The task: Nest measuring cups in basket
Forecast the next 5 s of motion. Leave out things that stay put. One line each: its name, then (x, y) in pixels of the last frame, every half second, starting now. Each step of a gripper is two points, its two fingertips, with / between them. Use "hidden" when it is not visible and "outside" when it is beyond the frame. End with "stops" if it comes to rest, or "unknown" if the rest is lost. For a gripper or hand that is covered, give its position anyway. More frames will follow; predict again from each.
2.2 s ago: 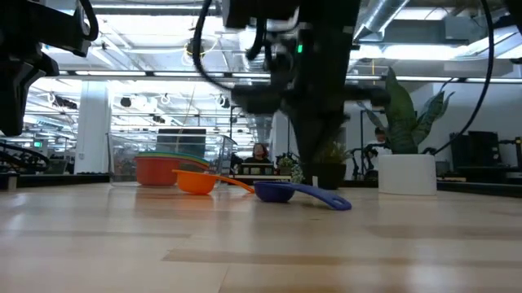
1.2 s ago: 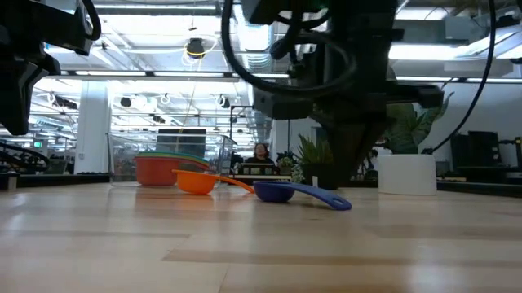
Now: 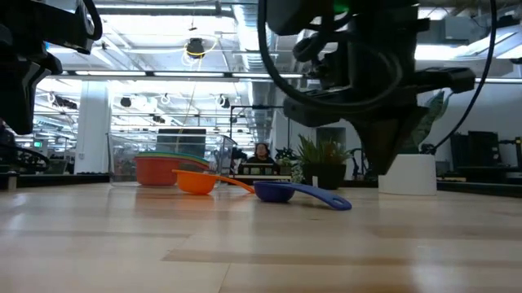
blue measuring cup: (297, 194) (297, 194) (297, 194) (297, 194) (297, 194) (295, 194) (287, 194) (278, 194) (273, 194) (274, 192) (263, 189)
robot's right gripper: (385, 175)/(386, 174) (358, 177)/(360, 177) (354, 176)/(355, 175) (361, 182)/(362, 182) (385, 196)/(386, 196) (317, 200)/(318, 200) (297, 181)/(298, 181) (261, 181)/(262, 181) (251, 180)/(252, 180) (242, 197)/(243, 197) (244, 195)/(245, 195)

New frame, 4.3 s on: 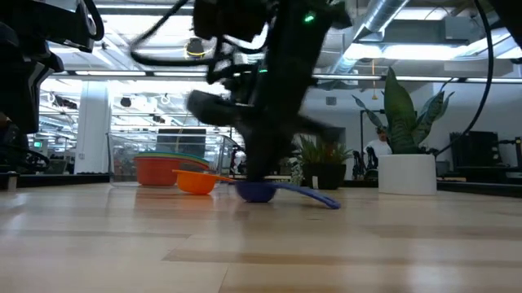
blue measuring cup: (278, 194) (268, 190) (254, 189) (248, 189) stops
orange measuring cup: (207, 182) (207, 182) (207, 182) (207, 182) (207, 182) (207, 182) (207, 182) (207, 182) (207, 182) (207, 182) (201, 173)
robot's left gripper: (33, 132)/(33, 132) (31, 133)/(31, 133) (34, 132)/(34, 132) (68, 125)/(68, 125) (161, 128)/(161, 128) (206, 114)/(206, 113) (214, 111)/(215, 107) (225, 102)/(226, 100) (198, 143)/(192, 145) (196, 169)/(185, 174) (195, 187)/(186, 193)
robot's right gripper: (249, 191)/(249, 191) (243, 195)/(244, 195) (233, 169)/(234, 169) (273, 59)/(274, 59) (365, 77)/(366, 76) (412, 137)/(413, 137) (403, 181)/(404, 181) (382, 178)/(383, 178) stops

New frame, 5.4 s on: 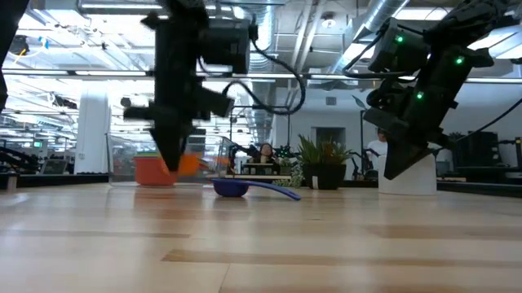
orange measuring cup: (194, 164) (193, 115) (181, 120) (171, 136) (170, 145) (170, 149) (168, 158) stops
robot's left gripper: (175, 174)/(175, 174) (189, 101)/(189, 101) (158, 125)/(158, 125) (143, 143)/(143, 143) (148, 148)/(147, 148) (148, 148)/(146, 148) (149, 147)/(141, 148) (152, 108)/(151, 107) (211, 120)/(204, 118) (218, 172)/(207, 175) (228, 178)/(213, 181)
robot's right gripper: (384, 179)/(385, 179) (384, 179)/(386, 179) (396, 189)/(398, 190) (396, 190)/(398, 190) (396, 189)/(398, 189) (396, 189)/(398, 189) (396, 189)/(398, 189) (391, 185)/(393, 185) (380, 180)/(382, 181) (389, 184)/(391, 184) (401, 188)/(402, 189)

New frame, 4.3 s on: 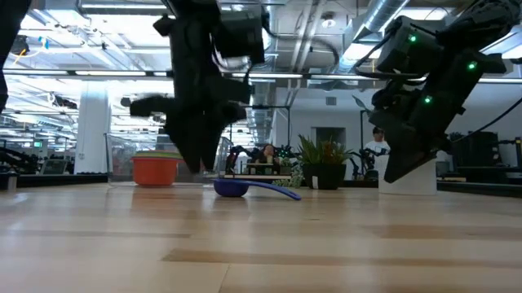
blue measuring cup: (248, 189) (248, 189) (248, 189) (225, 168) (197, 141) (173, 121) (172, 130) (170, 139) (169, 147) (168, 154) (168, 155)
robot's left gripper: (209, 168)/(197, 171) (222, 177)/(208, 180) (223, 187)/(207, 191) (203, 176)/(202, 176) (198, 83)/(198, 83) (157, 129)/(157, 129) (152, 144)/(151, 144) (154, 144)/(152, 145) (154, 144)/(152, 145) (141, 135)/(137, 139) (80, 116)/(79, 112)
robot's right gripper: (384, 182)/(385, 182) (397, 187)/(399, 187) (401, 188)/(403, 189) (401, 188)/(402, 189) (400, 188)/(402, 189) (400, 188)/(402, 189) (400, 189)/(402, 189) (401, 189)/(403, 189) (401, 189)/(402, 189) (403, 191)/(405, 191) (386, 164)/(387, 165)

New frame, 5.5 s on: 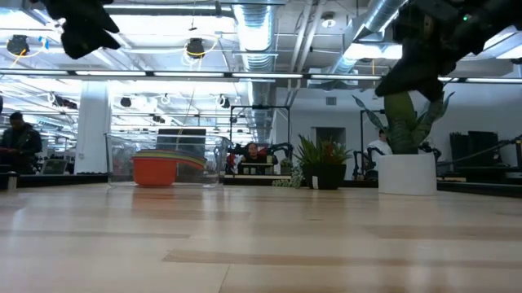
robot's left gripper: (120, 48)/(118, 35) (176, 95)/(180, 85) (193, 125)/(197, 121) (216, 120)/(220, 115) (212, 122)/(215, 119) (200, 131)/(200, 131) (199, 140)/(199, 140) (196, 150)/(196, 150) (194, 162)/(194, 162) (194, 161)/(194, 161) (196, 121)/(196, 121)
robot's right gripper: (376, 92)/(376, 94) (373, 83)/(373, 85) (378, 86)/(379, 89) (385, 95)/(385, 97) (392, 107)/(392, 109) (392, 125)/(393, 126) (392, 132)/(393, 133) (392, 132)/(393, 133) (393, 132)/(394, 133) stops

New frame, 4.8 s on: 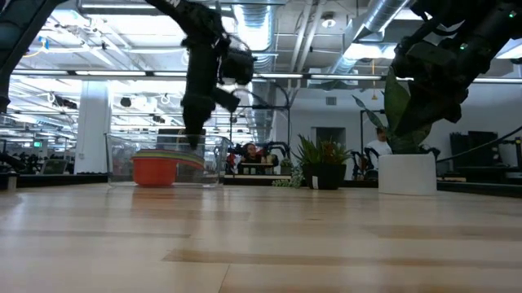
robot's left gripper: (193, 150)/(193, 150) (195, 85)/(195, 85) (165, 22)/(165, 22) (159, 41)/(159, 41) (152, 55)/(152, 55) (149, 54)/(149, 54) (148, 74)/(148, 74) (143, 89)/(143, 89) (136, 69)/(136, 69) stops
robot's right gripper: (395, 134)/(396, 135) (395, 129)/(396, 131) (392, 45)/(391, 47) (422, 25)/(421, 28) (420, 35)/(419, 37) (416, 36)/(414, 38) (411, 68)/(410, 70) (410, 72)/(408, 74) stops

